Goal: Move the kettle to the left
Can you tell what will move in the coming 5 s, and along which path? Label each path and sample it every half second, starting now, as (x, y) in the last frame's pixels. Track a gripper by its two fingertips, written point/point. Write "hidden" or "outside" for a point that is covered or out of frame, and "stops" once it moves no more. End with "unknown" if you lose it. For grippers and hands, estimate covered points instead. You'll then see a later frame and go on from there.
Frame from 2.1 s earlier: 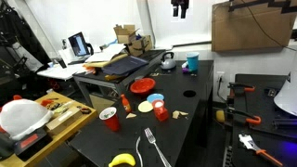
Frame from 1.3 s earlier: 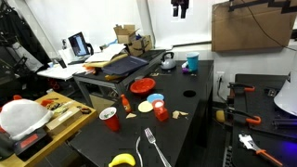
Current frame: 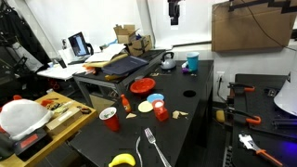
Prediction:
gripper: (176, 25)/(173, 25) (173, 31)/(171, 32) (170, 34)/(168, 36) (170, 36)/(167, 38) (170, 37)/(168, 40) (168, 40)/(167, 42) (167, 44)/(167, 46) (170, 47)/(170, 50) (168, 49)/(169, 52) (166, 50)/(169, 53) (166, 53)/(169, 55)

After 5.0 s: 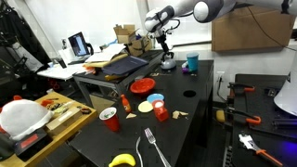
grey kettle with black handle: (168, 62) (169, 63) (170, 63) (171, 62) (170, 55) (169, 47) (168, 39) (167, 33) (165, 28) (162, 26) (159, 25)
gripper: (166, 53)/(169, 55) (167, 55)/(169, 57) (168, 56)/(170, 57) (168, 55)/(169, 56) (168, 48)/(169, 48) (167, 38)/(168, 38) (167, 31)/(167, 31) (167, 24)/(167, 24) (164, 18)/(164, 18) (157, 16)/(158, 15) (152, 14)/(153, 14)

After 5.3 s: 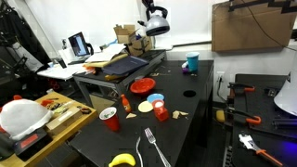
grey kettle with black handle: (157, 24) (156, 24) (149, 25) (130, 31) (114, 40) (100, 50) (90, 58) (90, 77) (94, 95) (103, 110) (106, 121)
gripper: (153, 13)/(154, 12) (155, 10)/(156, 8) (146, 13)/(147, 11) (127, 19)/(128, 17) (110, 26)/(111, 25) (95, 34)/(97, 33) (83, 40)/(85, 39) (78, 56)/(80, 55) (83, 76)/(85, 75) (92, 94)/(94, 94) (96, 106)/(98, 107)

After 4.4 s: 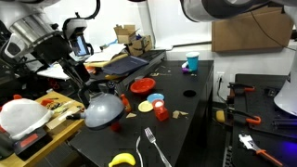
grey kettle with black handle: (102, 108) (106, 119) (109, 130) (107, 138) (101, 142) (98, 142) stops
gripper: (91, 90)/(93, 90) (95, 104)/(97, 104) (98, 114)/(100, 115) (100, 123)/(101, 124) (94, 126)/(96, 127) (90, 127)/(92, 128) (91, 123)/(95, 126) (88, 118)/(98, 123) (87, 101)/(97, 105) (92, 68)/(100, 69) (109, 40)/(114, 41)

